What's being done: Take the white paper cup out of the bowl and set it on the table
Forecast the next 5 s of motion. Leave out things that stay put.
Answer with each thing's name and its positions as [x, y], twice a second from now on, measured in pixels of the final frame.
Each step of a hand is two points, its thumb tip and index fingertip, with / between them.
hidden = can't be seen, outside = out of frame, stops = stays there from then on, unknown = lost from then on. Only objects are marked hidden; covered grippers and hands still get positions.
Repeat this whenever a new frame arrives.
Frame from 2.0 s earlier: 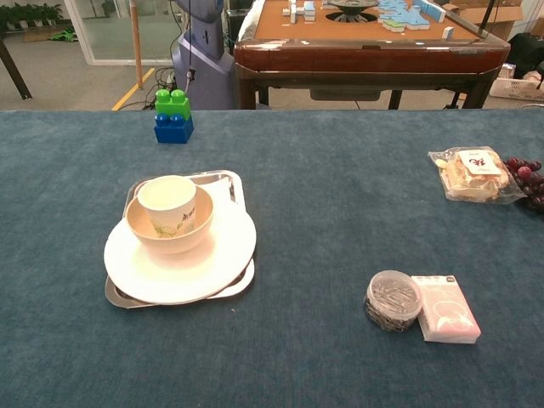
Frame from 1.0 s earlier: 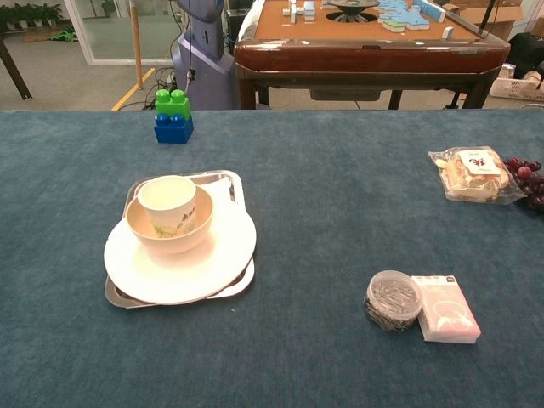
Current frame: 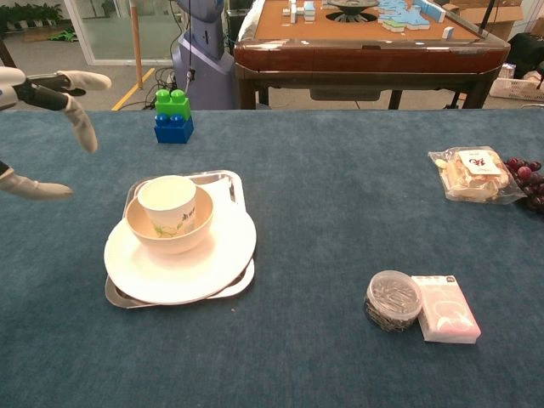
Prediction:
five-fingered robot hand: [70, 192]/[91, 150] [111, 207]/[135, 164] [141, 216]/[165, 174] [156, 219]/[171, 184] [163, 220]/[175, 188] [169, 222]/[178, 192] [173, 222]/[178, 195] [180, 221]/[181, 196] [181, 220]/[180, 200] [175, 220]/[171, 203] [170, 219]/[161, 206]

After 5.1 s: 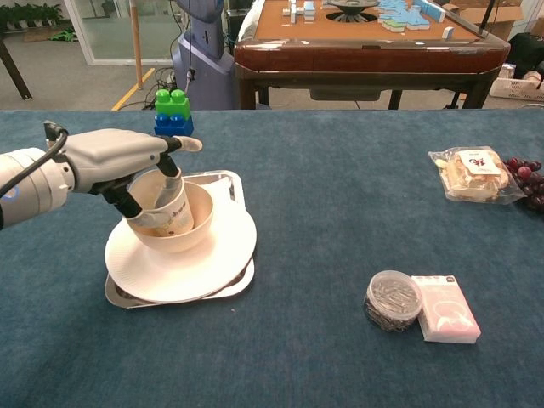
white paper cup: [162, 205] [153, 197] [139, 186] [109, 169] [66, 164] [49, 184] [47, 203] [46, 212] [43, 219] stops
five-fingered robot hand: [168, 218]/[158, 207] [160, 213]/[149, 201] [143, 201]/[131, 188] [117, 183]/[104, 170] [84, 175]/[70, 163] [67, 188]/[52, 178] [61, 197]/[47, 188] [55, 203]/[46, 194] [40, 210]/[41, 199] outside outside

